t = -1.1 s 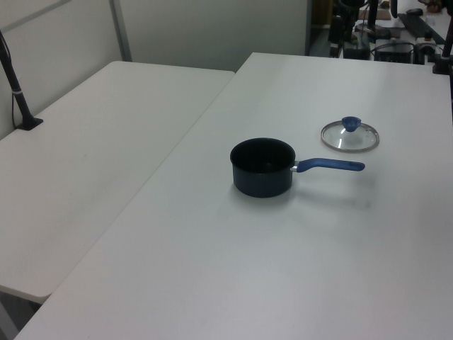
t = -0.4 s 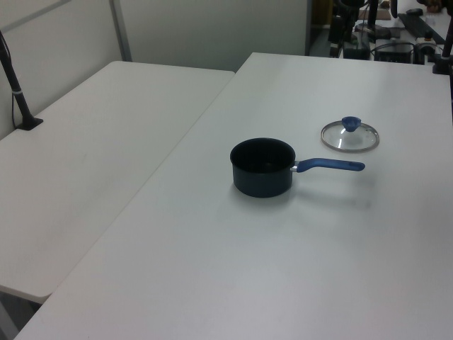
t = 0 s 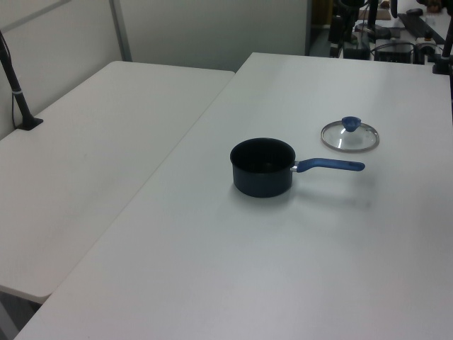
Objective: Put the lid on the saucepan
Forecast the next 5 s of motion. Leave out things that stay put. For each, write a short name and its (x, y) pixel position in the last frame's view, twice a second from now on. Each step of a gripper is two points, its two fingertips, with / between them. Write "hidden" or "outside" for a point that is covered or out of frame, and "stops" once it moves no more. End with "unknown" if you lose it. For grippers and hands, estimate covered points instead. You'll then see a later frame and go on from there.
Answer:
glass lid with blue knob: (350, 135) (350, 135) (350, 135) (350, 135) (350, 135) (347, 130) (340, 116) (300, 114) (273, 137) (264, 152) (263, 157)
gripper: (346, 42)/(334, 56) (348, 41)/(336, 54) (366, 55)/(362, 70) (358, 105)/(356, 121) (352, 118)/(350, 133) (352, 121)/(350, 134) (346, 101)/(341, 113) (308, 80)/(296, 89) (276, 130)/(259, 140) (272, 139)/(255, 148) (276, 140)/(251, 154)

